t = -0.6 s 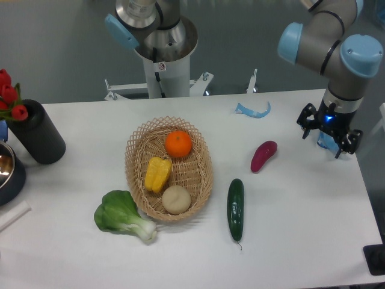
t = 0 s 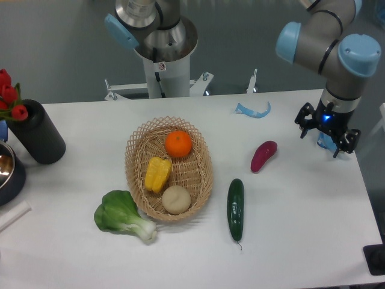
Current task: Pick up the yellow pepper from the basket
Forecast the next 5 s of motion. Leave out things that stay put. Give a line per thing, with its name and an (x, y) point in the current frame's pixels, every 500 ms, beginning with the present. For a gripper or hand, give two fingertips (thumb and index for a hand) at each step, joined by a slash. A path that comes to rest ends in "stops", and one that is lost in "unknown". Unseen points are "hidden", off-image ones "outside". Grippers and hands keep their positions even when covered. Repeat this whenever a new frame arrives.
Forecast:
yellow pepper: (158, 174) (158, 174) (158, 174) (158, 174) (158, 174) (158, 174) (158, 174) (158, 174) (158, 174) (159, 175) (167, 176)
gripper: (335, 155)/(305, 138) (314, 154)/(284, 137) (285, 166)/(254, 150) (243, 181)/(211, 168) (207, 191)/(176, 176) (183, 191)/(152, 178) (172, 182)/(142, 169) (176, 181)/(146, 169) (175, 180)/(146, 168) (174, 179)/(151, 168) (172, 177)/(158, 170)

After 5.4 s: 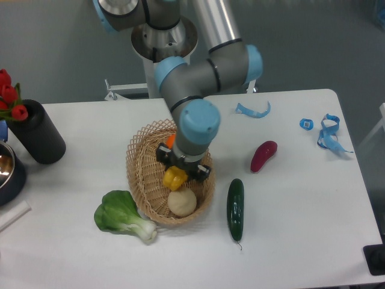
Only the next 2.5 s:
yellow pepper: (176, 176) (216, 177) (257, 163) (302, 162) (321, 169) (324, 171)
wicker basket: (171, 172) (173, 176) (173, 176) (173, 176) (175, 172) (178, 168)
orange fruit: (179, 146) (181, 151) (181, 151) (181, 150) (191, 151) (205, 154)
round beige bun: (182, 202) (186, 193) (190, 194) (190, 194) (184, 193) (178, 193)
human hand: outside outside outside (166, 262)/(176, 257) (151, 217)/(161, 213) (128, 200)/(139, 199)
gripper: (185, 178)/(170, 171) (227, 179)/(210, 173) (262, 166)/(246, 159) (316, 163)/(299, 157) (328, 174)/(311, 169) (340, 177)/(321, 171)

